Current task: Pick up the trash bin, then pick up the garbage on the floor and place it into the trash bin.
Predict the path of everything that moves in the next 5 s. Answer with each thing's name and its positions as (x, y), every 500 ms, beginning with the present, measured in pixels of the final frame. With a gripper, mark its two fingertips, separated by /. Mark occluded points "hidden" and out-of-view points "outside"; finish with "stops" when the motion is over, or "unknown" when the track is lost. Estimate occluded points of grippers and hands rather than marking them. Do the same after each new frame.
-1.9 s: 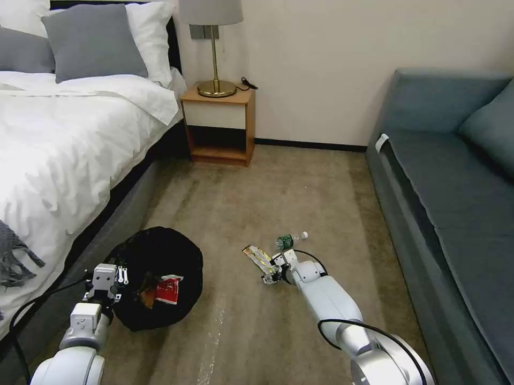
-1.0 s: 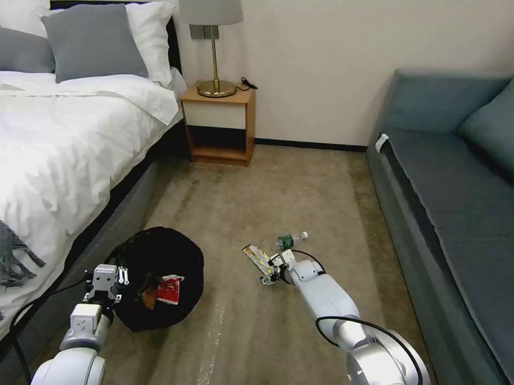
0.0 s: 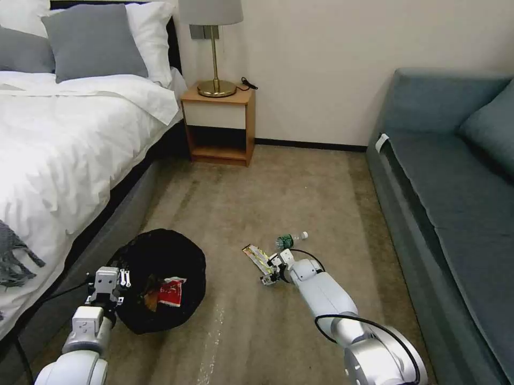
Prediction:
trash bin with black liner: (156, 281) (157, 280) (158, 280) (158, 281) (137, 280) (126, 278) (121, 275) (124, 271) (123, 269) (126, 268) (128, 268)
robot's left gripper: (123, 258)/(125, 258) (123, 257)/(126, 257) (126, 257)/(129, 257) (124, 258)/(126, 258) (94, 258)/(96, 258) (85, 256)/(87, 256) (78, 253)/(81, 253) (82, 248)/(85, 248) (81, 246)/(83, 246) (86, 245)/(88, 245) (87, 245)/(90, 246)
robot's right gripper: (280, 267)/(262, 279) (280, 269)/(263, 281) (277, 270)/(265, 278) (277, 270)/(267, 278) (278, 273)/(271, 278) (279, 276)/(277, 278) (284, 277)/(284, 277) (286, 261)/(286, 261) (291, 241)/(282, 245) (303, 230)/(282, 234) (306, 230)/(284, 232)

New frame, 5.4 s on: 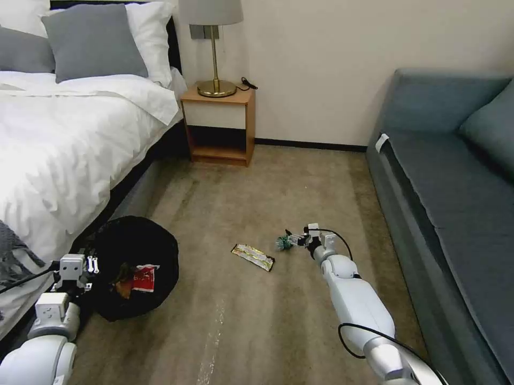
trash bin with black liner: (130, 268) (130, 269) (131, 270) (131, 271) (131, 271) (132, 271) (131, 269) (126, 268) (124, 267) (120, 267) (125, 266)
yellow and silver snack wrapper: (253, 257) (253, 264) (254, 272) (254, 282) (254, 298) (255, 315) (255, 326) stops
plastic bottle with green label: (291, 241) (292, 248) (293, 254) (294, 263) (297, 277) (299, 293) (301, 303) stops
robot's left gripper: (90, 245)/(93, 245) (89, 246)/(92, 246) (91, 247)/(94, 247) (92, 248)/(95, 248) (92, 248)/(94, 248) (93, 247)/(95, 247) (92, 246)/(95, 246) (87, 245)/(90, 246) (88, 244)/(90, 244) (76, 246)/(78, 247) (84, 245)/(86, 245)
robot's right gripper: (309, 229)/(287, 231) (310, 230)/(288, 232) (313, 232)/(291, 234) (314, 234)/(292, 235) (315, 236)/(293, 238) (317, 237)/(294, 238) (314, 235)/(292, 238) (293, 246)/(272, 256) (262, 285)/(244, 303) (258, 301)/(240, 322) (258, 302)/(241, 324)

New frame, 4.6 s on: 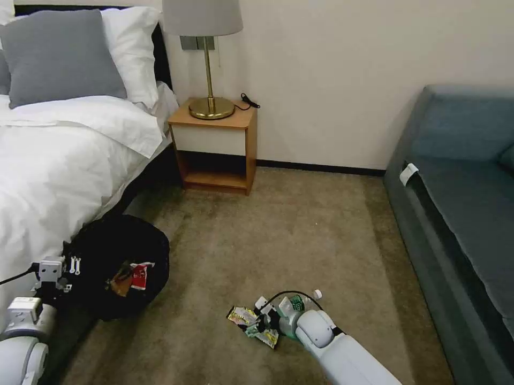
trash bin with black liner: (119, 267) (127, 266) (129, 267) (132, 268) (134, 269) (133, 269) (133, 269) (135, 269) (139, 267) (143, 265) (147, 265)
yellow and silver snack wrapper: (255, 326) (255, 326) (254, 326) (254, 326) (254, 326) (253, 318) (251, 319) (254, 317) (262, 309) (259, 286) (249, 253)
robot's left gripper: (76, 247)/(79, 247) (86, 244)/(88, 244) (93, 245)/(96, 246) (98, 244)/(100, 244) (98, 244)/(100, 245) (96, 245)/(98, 245) (96, 245)/(98, 246) (97, 244)/(99, 245) (102, 243)/(105, 243) (103, 242)/(106, 242) (108, 241)/(111, 242)
robot's right gripper: (258, 303)/(240, 325) (258, 303)/(241, 325) (261, 309)/(246, 333) (266, 312)/(252, 336) (267, 314)/(254, 336) (267, 317)/(258, 332) (265, 324)/(260, 332) (266, 327)/(265, 327) (273, 317)/(273, 317) (266, 301)/(266, 301) (256, 263)/(256, 263)

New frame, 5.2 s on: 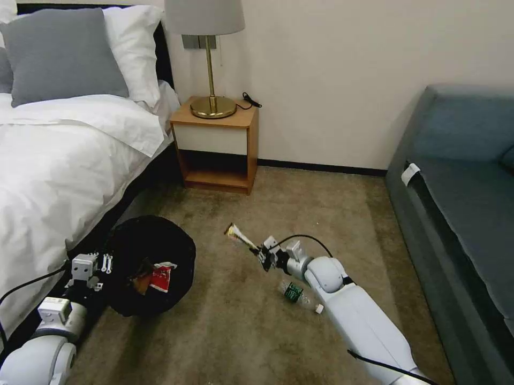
trash bin with black liner: (149, 265) (157, 265) (165, 267) (173, 268) (176, 269) (171, 269) (167, 269) stops
yellow and silver snack wrapper: (245, 241) (211, 229) (197, 237) (188, 250) (182, 260) (178, 267) (175, 270) stops
robot's left gripper: (111, 241)/(113, 242) (122, 241)/(124, 242) (136, 245)/(138, 245) (143, 246)/(145, 246) (143, 246)/(145, 246) (138, 247)/(140, 247) (131, 245)/(133, 245) stops
robot's right gripper: (252, 248)/(251, 248) (215, 240)/(215, 240) (174, 262)/(174, 262) (188, 268)/(188, 269) (200, 266)/(187, 276) (213, 255)/(188, 274) (255, 249)/(233, 267) (295, 265)/(276, 283) (300, 278)/(283, 296) (306, 287)/(290, 306) (305, 293)/(294, 307)

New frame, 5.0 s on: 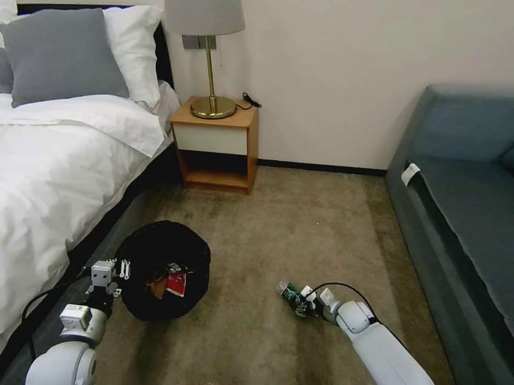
trash bin with black liner: (164, 270) (164, 270) (164, 270) (165, 270) (166, 270) (169, 271) (173, 272) (176, 274) (176, 274) (177, 274) (177, 268)
yellow and silver snack wrapper: (172, 271) (172, 271) (173, 271) (174, 271) (175, 271) (177, 271) (181, 273) (183, 273) (184, 273) (184, 273) (187, 267)
plastic bottle with green label: (298, 298) (298, 298) (298, 291) (297, 276) (275, 246) (245, 233) (211, 249) (188, 263) (181, 277) (173, 290) (184, 280)
robot's left gripper: (128, 247)/(130, 247) (128, 246)/(130, 247) (128, 246)/(130, 246) (129, 246)/(131, 246) (131, 246)/(133, 247) (132, 247)/(134, 247) (138, 250)/(140, 250) (143, 250)/(145, 251) (142, 251)/(144, 251) (141, 250)/(143, 250) (139, 247)/(141, 247)
robot's right gripper: (305, 293)/(294, 307) (302, 298)/(298, 303) (302, 297)/(298, 302) (299, 274)/(294, 278) (279, 237)/(274, 240) (242, 231)/(236, 235) (200, 259)/(192, 264) (197, 268)/(186, 275) (203, 268)/(178, 284) (218, 252)/(191, 270) (255, 230)/(230, 242)

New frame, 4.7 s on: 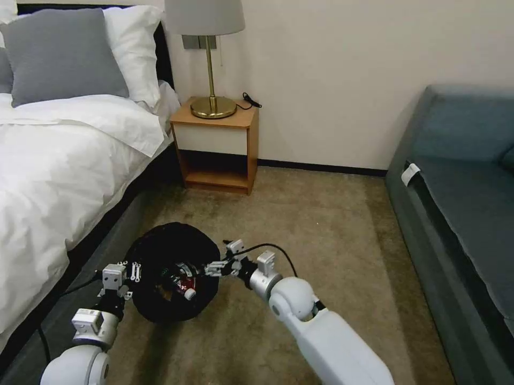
trash bin with black liner: (173, 272) (180, 265) (187, 256) (183, 253) (190, 262) (191, 265) (193, 268) stops
yellow and silver snack wrapper: (181, 271) (191, 264) (203, 254) (189, 233) (193, 245) (195, 248) (198, 250) stops
plastic bottle with green label: (177, 284) (188, 277) (202, 265) (191, 246) (198, 258) (199, 261) stops
robot's left gripper: (138, 249)/(140, 249) (139, 246)/(141, 246) (145, 244)/(146, 244) (142, 257)/(143, 255) (152, 262)/(152, 261) (150, 268)/(157, 260) (132, 270)/(154, 254) (132, 251)/(166, 245) (163, 246)/(199, 250) (177, 247)/(213, 253) (177, 248)/(212, 253)
robot's right gripper: (227, 242)/(201, 257) (277, 229)/(253, 238) (322, 236)/(298, 243) (329, 239)/(305, 246) (332, 239)/(308, 245) (334, 239)/(310, 245) (340, 236)/(315, 242) (346, 233)/(320, 233) (350, 233)/(324, 230) (351, 238)/(325, 233) (351, 238)/(325, 234)

